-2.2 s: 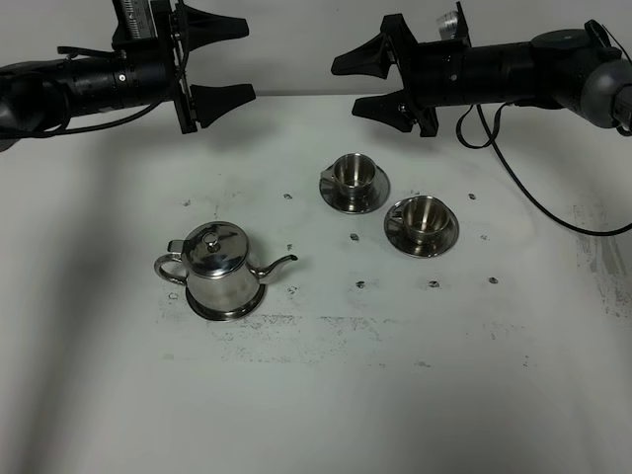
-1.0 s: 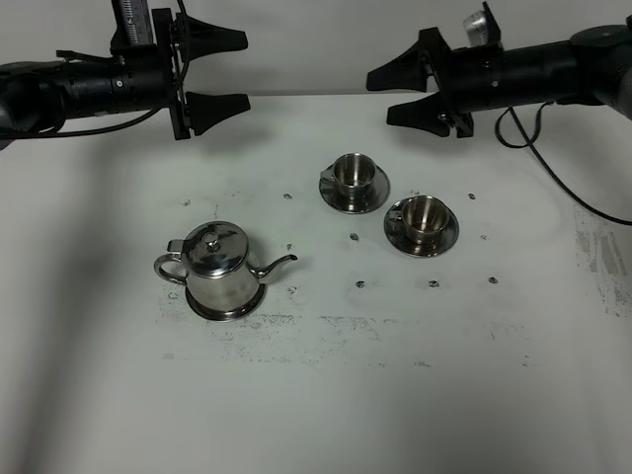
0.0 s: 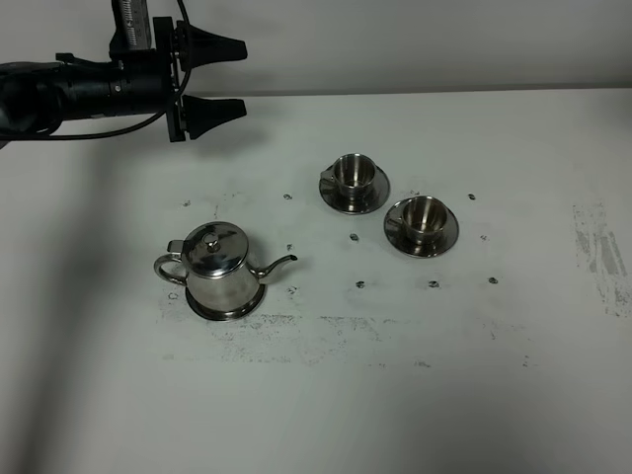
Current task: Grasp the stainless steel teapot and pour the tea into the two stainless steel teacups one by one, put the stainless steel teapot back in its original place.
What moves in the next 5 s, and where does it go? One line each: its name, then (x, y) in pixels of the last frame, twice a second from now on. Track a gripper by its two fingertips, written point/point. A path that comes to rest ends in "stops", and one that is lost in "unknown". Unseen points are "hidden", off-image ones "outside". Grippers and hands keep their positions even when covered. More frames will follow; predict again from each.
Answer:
left gripper: (246, 50)/(245, 108) (222, 48)/(215, 101) (198, 45)/(185, 94) (182, 31)/(166, 76) (170, 9)/(155, 51) (165, 0)/(149, 39) (164, 0)/(148, 36) (164, 0)/(147, 35) (152, 0)/(139, 28) outside outside

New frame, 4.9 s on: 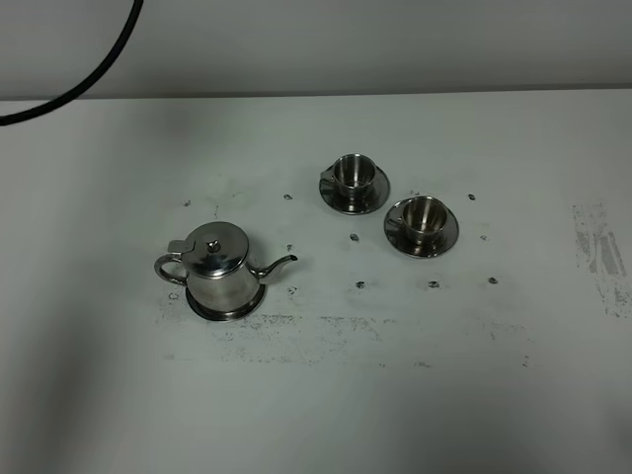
left gripper: outside outside (146, 86)/(129, 131) (140, 165)/(125, 207) (147, 189)/(134, 229) (166, 203)/(155, 240) (169, 213)/(157, 250) (175, 204)/(164, 241) (176, 212)/(165, 249) (176, 221)/(165, 257) (176, 233)/(165, 268)

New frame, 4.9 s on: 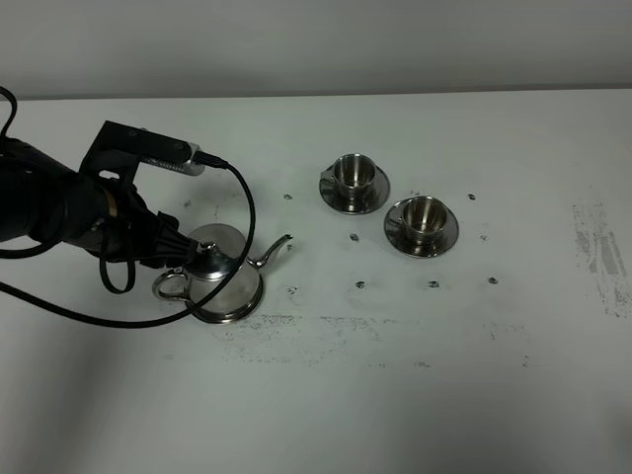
left gripper: (177, 227)/(166, 263) (173, 250)/(162, 286) (169, 262)/(157, 297) (170, 269)/(157, 304) (164, 267)/(149, 303) (162, 267)/(146, 303) (166, 270)/(147, 305) (170, 274)/(149, 310) (170, 266)/(148, 301) (168, 270)/(146, 304) (174, 273)/(152, 308)

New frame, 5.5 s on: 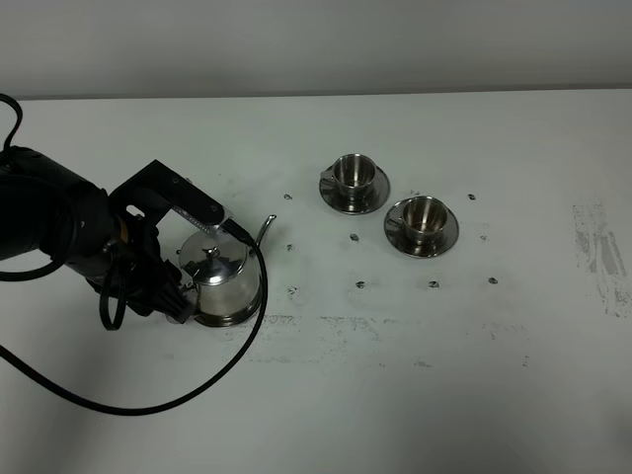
left gripper: (180, 276)/(157, 311) (169, 292)/(147, 326) (172, 279)/(151, 318) (188, 294)/(169, 333) (193, 289)/(173, 329) (197, 290)/(180, 322) (199, 296)/(186, 315) (198, 299)/(188, 311) stops

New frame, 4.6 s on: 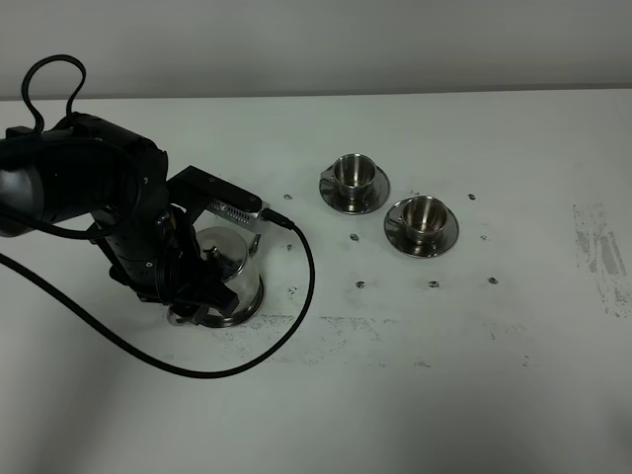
stainless steel teapot: (219, 273) (219, 273) (219, 273) (219, 273) (219, 273) (219, 273) (218, 268) (216, 263) (214, 260) (223, 199) (195, 161)
left gripper: (196, 302)/(188, 312) (196, 301)/(189, 311) (196, 301)/(189, 311) (196, 300)/(189, 310) (196, 300)/(188, 310) (196, 299)/(188, 308) (193, 295)/(186, 305) (191, 291)/(183, 301) (187, 289)/(180, 299) (181, 212)/(173, 222) (151, 167)/(146, 177)

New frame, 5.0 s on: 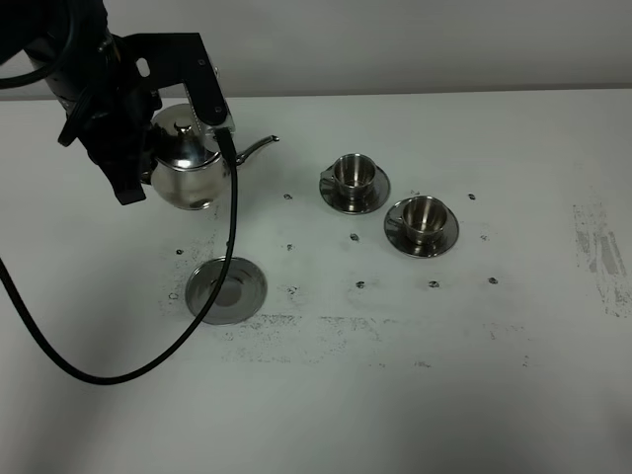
stainless steel teapot: (193, 158) (216, 132) (246, 121) (264, 121) (270, 122) (275, 122) (280, 119) (285, 117) (285, 113) (284, 109) (283, 107)
left gripper: (148, 164)/(143, 174) (173, 129)/(169, 139) (208, 114)/(204, 124) (229, 112)/(225, 122) (236, 110)/(232, 120) (242, 107)/(238, 117) (247, 102)/(243, 112) (253, 97)/(249, 107) (254, 93)/(250, 103) (253, 88)/(249, 98) (252, 85)/(248, 95)

